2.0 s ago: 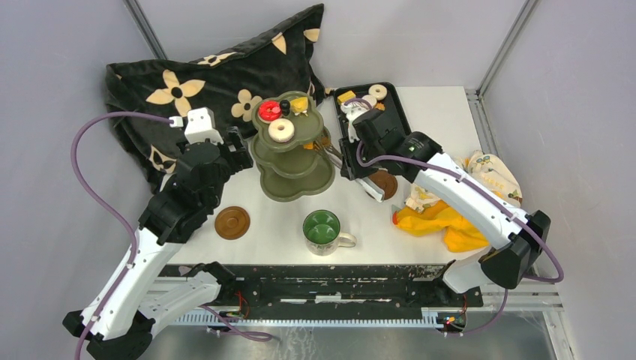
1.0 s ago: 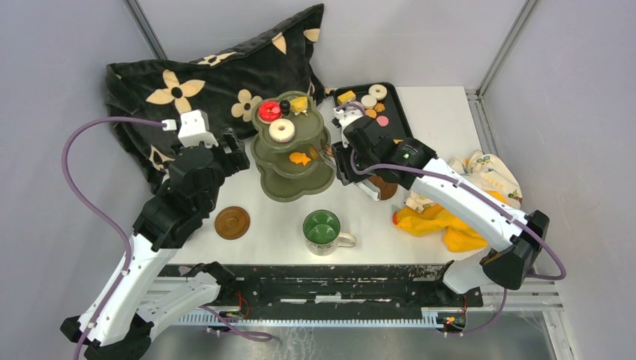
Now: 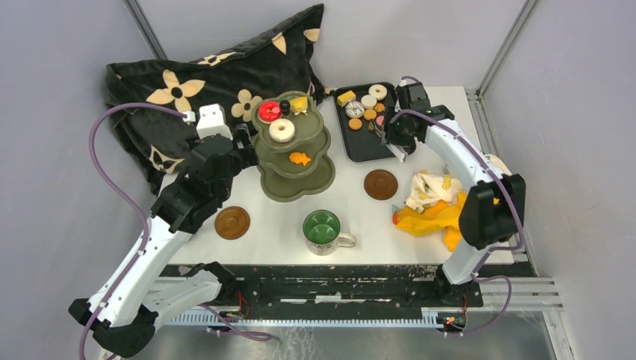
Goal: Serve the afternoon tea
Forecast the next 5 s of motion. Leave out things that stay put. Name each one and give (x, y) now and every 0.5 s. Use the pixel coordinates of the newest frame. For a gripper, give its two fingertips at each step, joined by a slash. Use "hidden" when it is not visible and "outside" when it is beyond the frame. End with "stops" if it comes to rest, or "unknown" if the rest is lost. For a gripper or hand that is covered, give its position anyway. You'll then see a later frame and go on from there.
metal serving tongs: (390, 140) (373, 117) (368, 119) (368, 127) (368, 127) (369, 125) (370, 119) (371, 120) stops
robot's right gripper: (381, 142)/(393, 144) (367, 116)/(378, 120) (362, 118)/(372, 122) (363, 126)/(372, 130) (363, 126)/(372, 130) (366, 128)/(373, 131) (363, 117)/(373, 120) (364, 122)/(374, 125) (366, 121)/(375, 125) (367, 124)/(376, 127) (368, 128)/(377, 131)

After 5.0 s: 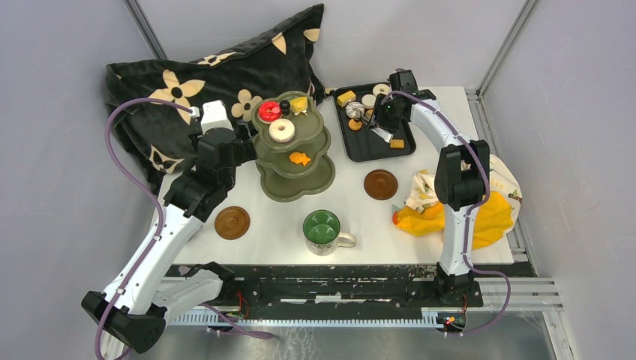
metal serving tongs: (373, 123) (372, 119) (372, 119) (373, 119) (373, 119) (380, 126) (388, 133) (369, 150) (352, 160) (350, 160) (370, 152)
white donut with chocolate stripes: (355, 109) (354, 108) (355, 108) (356, 107) (357, 106) (362, 108) (367, 110) (341, 127) (320, 139) (315, 137) (315, 136)
robot's right gripper: (368, 128)/(377, 131) (366, 122)/(375, 125) (367, 119)/(376, 123) (369, 115)/(379, 120) (367, 119)/(376, 124) (371, 124)/(372, 125) (382, 131)/(384, 132) (363, 150)/(367, 151) (347, 163)/(350, 163) (340, 158)/(349, 159) (357, 151)/(366, 152)

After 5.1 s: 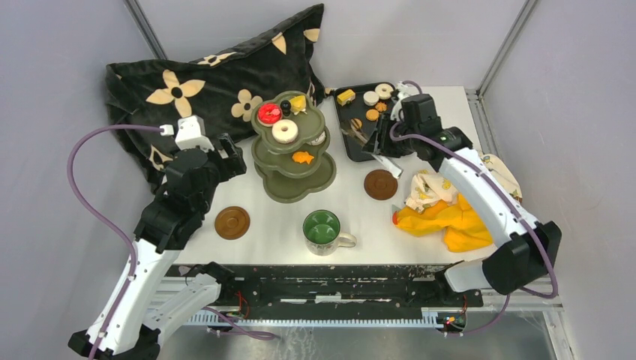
metal serving tongs: (373, 151) (402, 145) (395, 122) (394, 112) (392, 108) (396, 108) (398, 113) (407, 132) (392, 174) (364, 189) (341, 187)
cream ring donut: (384, 91) (384, 91) (384, 91) (384, 91) (384, 90) (384, 90) (385, 93) (381, 99) (354, 145) (327, 175) (302, 177)
robot's left gripper: (211, 156)/(240, 149) (219, 156)/(248, 150) (217, 150)/(246, 143) (219, 145)/(248, 138) (219, 143)/(248, 136) (220, 143)/(249, 137) (218, 143)/(247, 136) (213, 145)/(242, 139) stops
robot's right gripper: (364, 148)/(373, 150) (395, 146)/(405, 149) (390, 121)/(399, 125) (391, 112)/(398, 119) (387, 107)/(392, 115) (391, 107)/(393, 111) (394, 111)/(396, 115) (399, 132)/(402, 135) (385, 176)/(389, 179) (359, 192)/(364, 194) (331, 190)/(335, 191)

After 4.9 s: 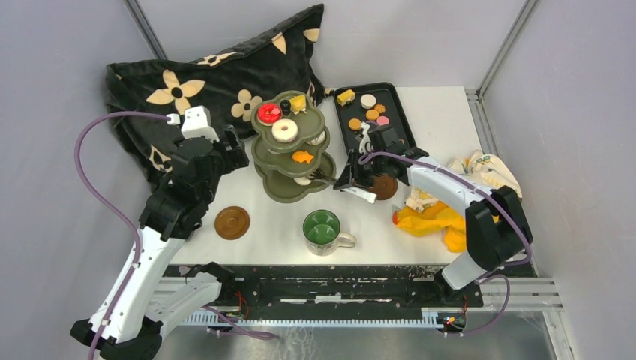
metal serving tongs: (343, 186) (325, 195) (330, 191) (354, 179) (387, 162) (382, 132) (375, 108) (362, 108) (361, 109) (363, 112) (379, 118)
cream ring donut: (304, 176) (286, 187) stops
yellow cake piece: (346, 97) (346, 97) (346, 97) (346, 97) (346, 97) (346, 97) (346, 97) (346, 97) (345, 97) (348, 99) (362, 95)
robot's right gripper: (335, 188)/(340, 189) (319, 198)/(325, 199) (323, 194)/(331, 196) (335, 187)/(342, 188) (380, 163)/(384, 164) (375, 122)/(383, 125) (368, 110)/(377, 114) (357, 109)/(366, 114) (356, 110)/(361, 113) (357, 112)/(362, 115) (376, 116)/(382, 119)

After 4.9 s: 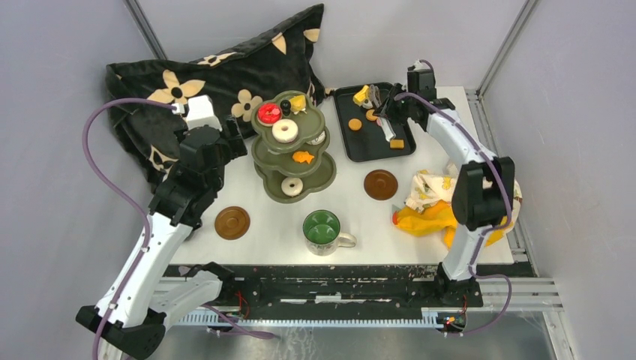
metal serving tongs: (382, 114) (360, 140) (341, 159) (338, 162) (350, 161) (395, 154) (430, 135) (436, 134) stops
robot's left gripper: (205, 139)/(236, 132) (208, 142)/(238, 135) (204, 145)/(234, 138) (204, 146)/(234, 139) (204, 146)/(235, 139) (207, 145)/(238, 139) (209, 144)/(239, 138) (209, 144)/(239, 138) (209, 143)/(240, 137) (214, 146)/(246, 140) (214, 159)/(245, 152)
robot's right gripper: (375, 114)/(380, 117) (359, 146)/(364, 148) (335, 162)/(340, 164) (331, 163)/(336, 165) (334, 161)/(341, 163) (372, 164)/(378, 166) (425, 134)/(433, 136) (431, 130)/(444, 134) (432, 117)/(456, 127) (434, 108)/(464, 119) (432, 166)/(464, 176)

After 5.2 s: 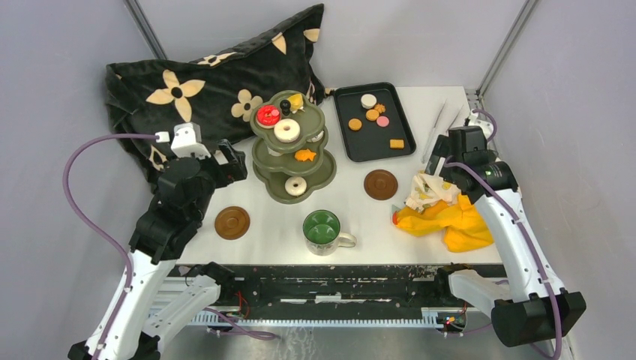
black mug: hidden hidden hidden hidden (193, 211) (194, 210) (205, 210) (218, 211) (226, 213) stops
robot's left gripper: (211, 160)/(242, 152) (211, 161)/(243, 154) (224, 187)/(253, 183) (204, 215)/(229, 196) (186, 231)/(202, 208) (198, 225)/(201, 219) (200, 220)/(203, 215) (209, 210)/(212, 207) (215, 207)/(219, 204) (213, 208)/(217, 205) (222, 210)/(226, 207)
robot's right gripper: (435, 167)/(467, 177) (434, 169)/(466, 179) (392, 187)/(420, 191) (382, 191)/(411, 193) (383, 190)/(412, 192) (381, 192)/(410, 193) (379, 192)/(407, 193) (377, 192)/(404, 193) stops

